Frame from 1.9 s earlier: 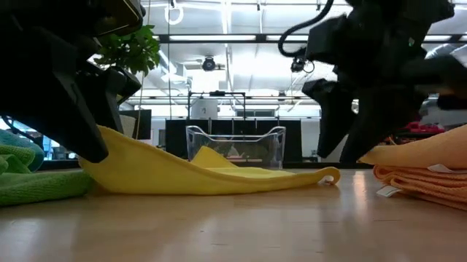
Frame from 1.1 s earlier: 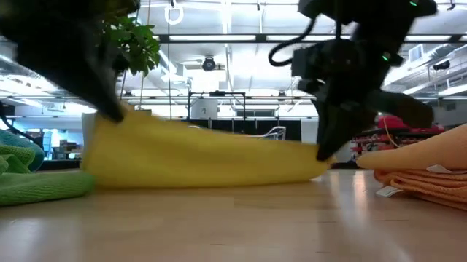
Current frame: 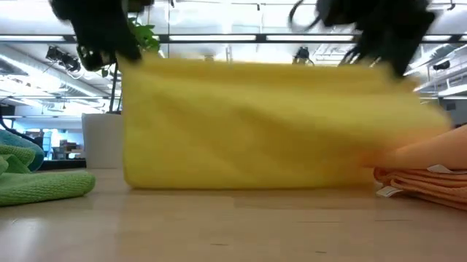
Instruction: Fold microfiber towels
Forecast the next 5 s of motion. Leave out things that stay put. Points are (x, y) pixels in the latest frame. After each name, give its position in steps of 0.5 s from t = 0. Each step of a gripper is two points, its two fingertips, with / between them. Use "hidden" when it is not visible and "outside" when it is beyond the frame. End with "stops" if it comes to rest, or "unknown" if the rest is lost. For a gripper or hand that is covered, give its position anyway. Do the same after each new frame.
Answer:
yellow microfiber towel: (266, 125) (264, 149) (263, 167) (264, 167) (264, 168) (264, 171) (262, 172) (250, 174) (248, 175) (255, 176) (283, 177)
robot's left gripper: (138, 66)/(138, 65) (178, 142)/(178, 142) (186, 152)/(186, 152) (194, 148)/(194, 148) (189, 150)/(190, 151) (169, 155)/(172, 156) (191, 173)/(191, 173) (209, 163)/(210, 163) (185, 142)/(185, 142) (168, 181)/(168, 181) (221, 108)/(221, 108)
robot's right gripper: (404, 80)/(404, 80) (346, 145)/(345, 145) (333, 153)/(333, 153) (328, 153)/(328, 153) (322, 153)/(322, 152) (316, 150)/(319, 148) (330, 150)/(330, 150) (316, 159)/(316, 159) (318, 143)/(318, 143) (340, 177)/(340, 177) (321, 132)/(321, 132)

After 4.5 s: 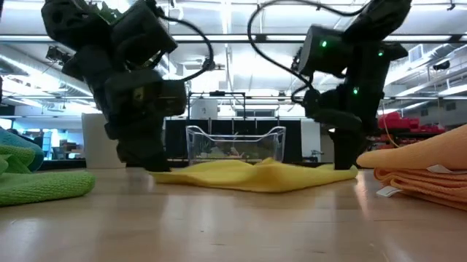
yellow microfiber towel: (255, 176) (283, 177) (292, 177) (299, 177) (288, 177) (293, 177) stops
robot's left gripper: (168, 181)/(168, 181) (221, 108)/(221, 108) (230, 151)/(231, 151) (248, 182)/(248, 182) (232, 175)/(232, 175) (226, 164)/(227, 164) (258, 148)/(259, 148) (248, 174)/(248, 174) (225, 165)/(226, 165) (220, 161)/(220, 161) (203, 185)/(203, 185)
robot's right gripper: (340, 177)/(340, 177) (321, 132)/(321, 132) (335, 180)/(336, 180) (323, 147)/(323, 147) (305, 177)/(305, 177) (312, 179)/(312, 179) (298, 148)/(298, 148) (344, 172)/(344, 172) (322, 158)/(322, 158) (322, 148)/(322, 148) (241, 166)/(241, 166)

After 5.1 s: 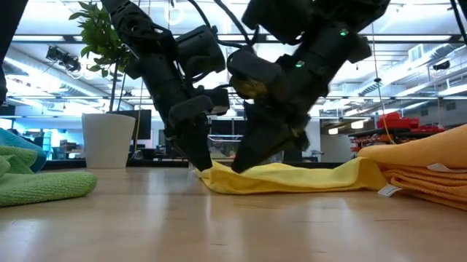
yellow microfiber towel: (292, 178) (292, 178) (259, 178) (226, 178) (206, 178) (209, 178) (179, 178) (179, 178) (179, 178) (180, 178) (183, 178)
green microfiber towel: (31, 181) (31, 181) (31, 181) (31, 181) (31, 181) (31, 181) (31, 181) (31, 181) (30, 182) (23, 183) (14, 181)
robot's left gripper: (203, 185)/(203, 185) (201, 186)/(202, 186) (161, 179)/(161, 180) (152, 183)/(152, 183) (172, 144)/(172, 144) (148, 185)/(148, 185) (143, 170)/(143, 169) (120, 131)/(114, 129) (58, 150)/(35, 141) outside outside
robot's right gripper: (236, 170)/(236, 171) (236, 169)/(236, 169) (287, 147)/(287, 147) (298, 181)/(298, 182) (266, 147)/(266, 148) (263, 170)/(263, 170) (267, 156)/(267, 156) (268, 112)/(267, 114) (251, 152)/(251, 154) (261, 176)/(261, 178) (254, 136)/(254, 139)

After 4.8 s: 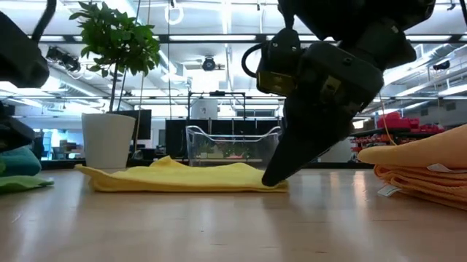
yellow microfiber towel: (182, 178) (185, 178) (185, 178) (185, 178) (185, 178) (183, 178) (180, 173) (176, 166) (178, 164) (188, 170) (188, 170)
robot's left gripper: outside (31, 135)/(20, 133) (119, 157)/(83, 163) (117, 187)/(82, 199) (115, 195)/(90, 202) (109, 199)/(89, 204) (106, 191)/(104, 191) (129, 107)/(129, 106) (131, 153)/(132, 153) (141, 166)/(141, 166) (147, 162)/(147, 162)
robot's right gripper: (266, 181)/(266, 183) (267, 116)/(265, 119) (291, 145)/(279, 145) (291, 160)/(277, 158) (286, 168)/(273, 165) (292, 205)/(279, 199) (290, 184)/(289, 184) (249, 105)/(249, 105) (238, 155)/(238, 155) (236, 152)/(239, 155) (241, 123)/(245, 128)

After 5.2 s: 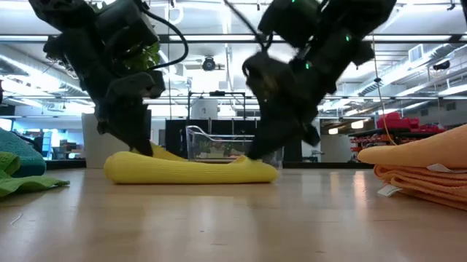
yellow microfiber towel: (187, 170) (182, 170) (182, 170) (182, 170) (182, 170) (199, 160) (291, 111) (360, 100) (413, 113) (443, 122) (438, 126)
robot's left gripper: (150, 156)/(150, 156) (143, 148)/(145, 146) (121, 127)/(128, 121) (110, 165)/(138, 152) (122, 182)/(146, 175) (156, 173)/(157, 172) (213, 104)/(213, 103) (324, 95)/(325, 94) (450, 91)/(452, 89) (407, 115)/(408, 113) (346, 136)/(380, 116)
robot's right gripper: (250, 157)/(251, 157) (246, 170)/(247, 171) (248, 122)/(251, 125) (240, 153)/(258, 167) (233, 166)/(249, 177) (236, 163)/(237, 164) (323, 81)/(323, 81) outside outside outside outside

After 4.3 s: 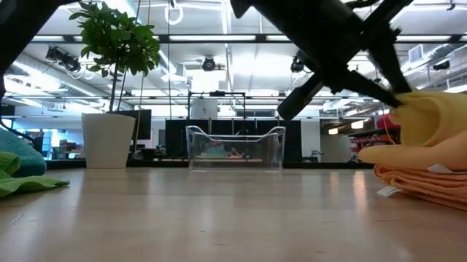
yellow microfiber towel: (445, 121) (440, 125) (435, 129) (431, 132) (431, 134) (431, 135) (431, 135) (431, 137) (431, 135) (432, 127) (434, 120)
robot's left gripper: (416, 111)/(420, 107) (370, 142)/(391, 130) (344, 80)/(379, 50) outside (435, 109)/(462, 119) (463, 97)/outside (458, 126)/outside (440, 110)/(458, 127) (425, 145)/(437, 166) (430, 152)/(431, 153) (426, 77)/(427, 78)

